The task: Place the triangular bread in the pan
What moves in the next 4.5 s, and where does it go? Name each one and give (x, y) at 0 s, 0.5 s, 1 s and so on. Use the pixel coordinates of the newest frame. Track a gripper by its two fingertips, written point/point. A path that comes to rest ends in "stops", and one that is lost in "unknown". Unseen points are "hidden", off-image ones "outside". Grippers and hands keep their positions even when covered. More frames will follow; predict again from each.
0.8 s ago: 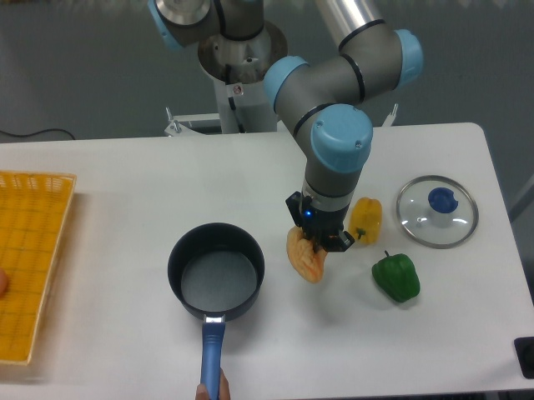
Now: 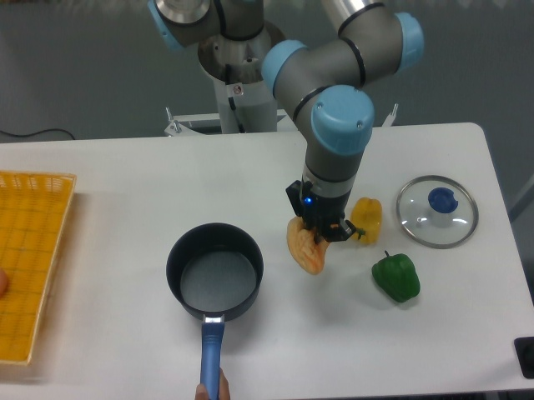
triangular bread: (306, 246) (273, 248) (240, 256) (208, 268) (201, 274) (204, 275) (195, 268) (201, 271) stops
gripper: (319, 241)/(309, 233) (293, 238)/(282, 230) (245, 250)/(233, 242) (209, 266)/(198, 258) (211, 271)/(198, 261) (216, 272)/(203, 262) (227, 275)/(193, 249) (228, 275)/(191, 247) (233, 277)/(196, 249) (262, 268)/(227, 236)

